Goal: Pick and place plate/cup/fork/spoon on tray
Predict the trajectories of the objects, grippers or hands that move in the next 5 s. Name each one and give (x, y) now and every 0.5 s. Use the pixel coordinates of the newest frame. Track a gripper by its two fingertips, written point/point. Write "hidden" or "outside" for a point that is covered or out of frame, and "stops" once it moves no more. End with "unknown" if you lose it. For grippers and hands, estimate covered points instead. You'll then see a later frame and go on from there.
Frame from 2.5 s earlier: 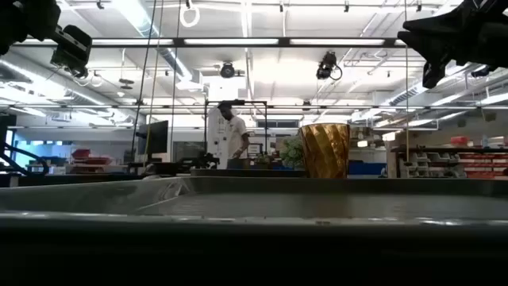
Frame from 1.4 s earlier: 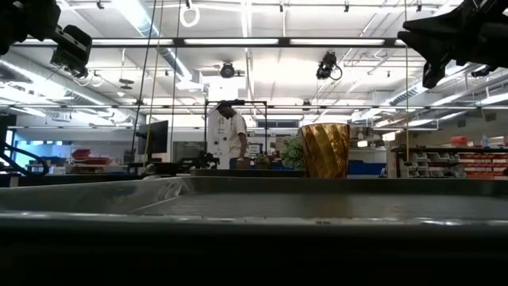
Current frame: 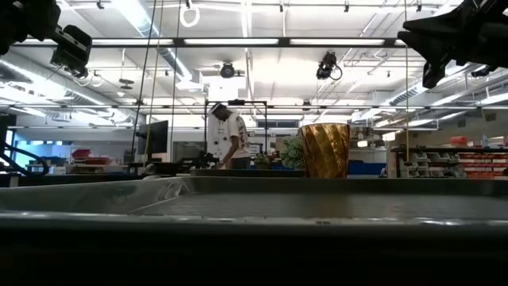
robot's left gripper: outside outside outside (115, 13)/(113, 12) (118, 16)/(116, 13) (139, 58)/(135, 50) (156, 62)/(157, 59) (178, 57)/(180, 53) (235, 86)/(237, 83) (265, 105)/(268, 101) (276, 91)/(278, 87)
robot's right gripper: (405, 28)/(400, 37) (405, 28)/(400, 37) (405, 28)/(400, 37) (405, 28)/(400, 37) (409, 10)/(405, 19) (407, 12)/(403, 21) (389, 55)/(390, 60) (378, 76)/(380, 82) (372, 104)/(375, 109) (370, 116)/(372, 121) (368, 111)/(369, 116)

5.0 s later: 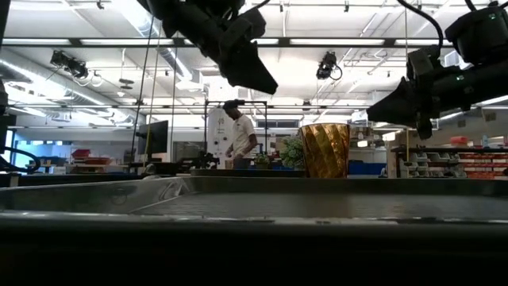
amber faceted cup: (325, 153) (325, 153) (325, 153) (325, 153) (323, 151) (319, 150) (329, 136) (355, 112) (370, 119) (367, 141) (367, 144)
robot's left gripper: (276, 91)/(278, 87) (300, 109)/(300, 108) (318, 114)/(316, 114) (319, 122)/(316, 122) (313, 138)/(310, 140) (313, 136)/(312, 137) (322, 115)/(321, 115) (352, 82)/(352, 81) (357, 99)/(356, 98) (364, 120)/(361, 119) (378, 109)/(371, 111)
robot's right gripper: (368, 111)/(369, 116) (369, 107)/(370, 111) (369, 104)/(370, 109) (369, 104)/(370, 109) (368, 103)/(370, 109) (368, 102)/(370, 107) (368, 99)/(370, 103) stops

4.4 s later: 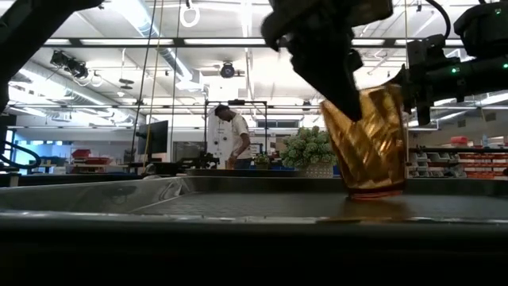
amber faceted cup: (367, 141) (366, 144) (367, 144) (367, 144) (367, 144) (378, 144) (405, 144) (413, 144) (414, 144) (422, 145) (431, 145)
robot's left gripper: (361, 120)/(359, 119) (377, 114)/(371, 114) (371, 50)/(365, 49) (307, 90)/(301, 91) (302, 133)/(301, 134) (339, 140)/(343, 139) (362, 143)/(369, 142) (376, 144)/(380, 141) (397, 159)/(405, 156) (387, 167)/(395, 167) (396, 143)/(407, 141)

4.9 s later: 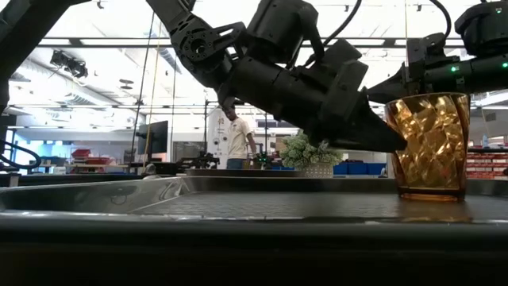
amber faceted cup: (429, 145) (438, 146) (447, 146) (455, 147) (463, 147) (468, 147) stops
robot's left gripper: (396, 146)/(406, 144) (405, 135)/(416, 132) (415, 163)/(428, 161) (417, 183)/(431, 183) (441, 159)/(455, 159) (438, 173)/(452, 175) (386, 150)/(390, 152) (292, 120)/(293, 120) (224, 147)/(228, 145) (212, 150)/(220, 146) (216, 173)/(225, 169)

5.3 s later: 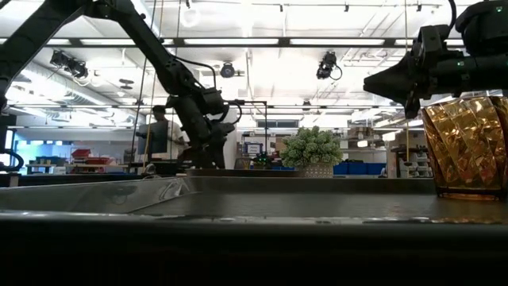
dark round plate: (246, 175) (246, 175) (256, 175) (246, 161) (256, 156) (287, 171) (342, 170) (387, 164) (401, 172) (413, 186) (422, 186)
robot's left gripper: (216, 176)/(224, 172) (218, 176)/(221, 175) (222, 176)/(222, 176) (217, 163)/(217, 163) (235, 159)/(235, 159) (263, 154)/(263, 154) (294, 141)/(294, 140) (304, 138)/(305, 138) (313, 157)/(313, 157) (310, 146)/(318, 142) (239, 150)/(234, 149)
robot's right gripper: (365, 81)/(365, 87) (365, 80)/(365, 86) (365, 80)/(365, 85) (365, 80)/(365, 85) (365, 79)/(365, 85) (365, 79)/(365, 85) (365, 79)/(365, 85) (366, 78)/(365, 84) (366, 71)/(365, 77) stops

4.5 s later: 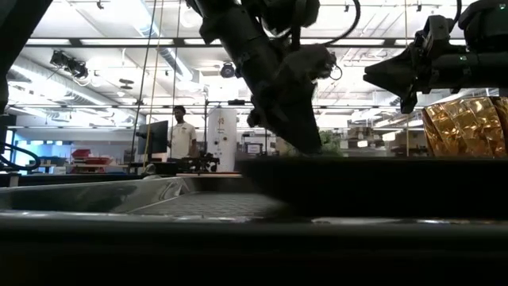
dark round plate: (413, 186) (422, 186) (431, 185) (439, 185) (448, 185) (456, 185) stops
robot's left gripper: (312, 151)/(320, 147) (241, 146)/(236, 145) (244, 181)/(240, 182) (293, 172)/(292, 172) (302, 166)/(303, 166) (270, 139)/(269, 137) (229, 104)/(228, 104) (196, 149)/(194, 151) (169, 140)/(171, 141) (172, 164)/(179, 164) (175, 178)/(183, 178)

